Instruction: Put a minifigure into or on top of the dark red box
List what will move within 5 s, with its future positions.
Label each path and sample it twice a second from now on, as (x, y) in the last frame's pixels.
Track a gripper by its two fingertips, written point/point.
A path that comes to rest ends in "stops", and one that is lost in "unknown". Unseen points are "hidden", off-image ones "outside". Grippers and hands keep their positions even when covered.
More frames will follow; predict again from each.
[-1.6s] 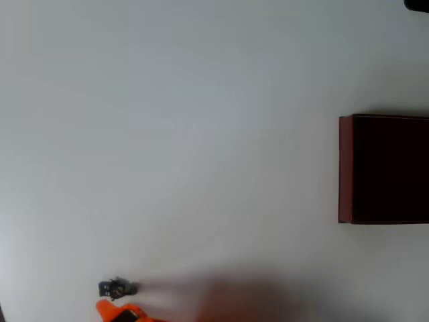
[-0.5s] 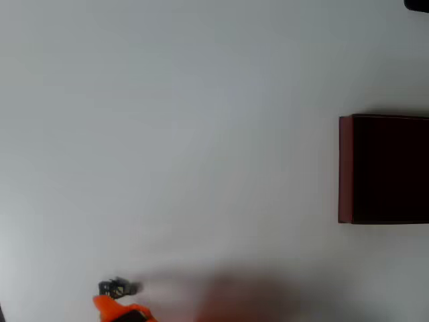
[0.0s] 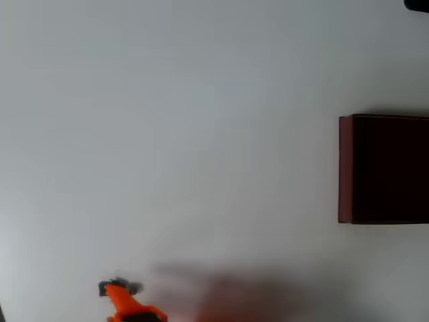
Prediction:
orange gripper: (109, 287)/(111, 319) (115, 238)/(118, 276) (120, 190)/(125, 233) (141, 139)/(145, 184) (203, 103)/(201, 149) (187, 154)/(184, 196) (152, 227)/(150, 264) (122, 285)/(121, 317) (114, 280)/(114, 312) (118, 277)/(118, 308) (113, 278)/(115, 312)

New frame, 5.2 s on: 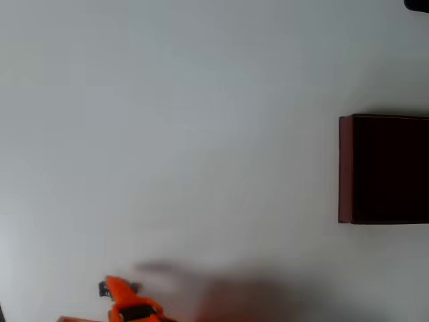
dark minifigure: (114, 288) (114, 288) hidden hidden hidden hidden hidden hidden hidden (402, 177) hidden
orange gripper: (109, 278)/(112, 313) (120, 277)/(115, 305) (119, 279)/(114, 302) (117, 281)/(113, 298) (118, 275)/(115, 290) (123, 260)/(120, 274) (127, 244)/(125, 258) (216, 208)/(212, 223) (392, 160)/(385, 174) (412, 167)/(402, 187) (422, 142)/(403, 171)

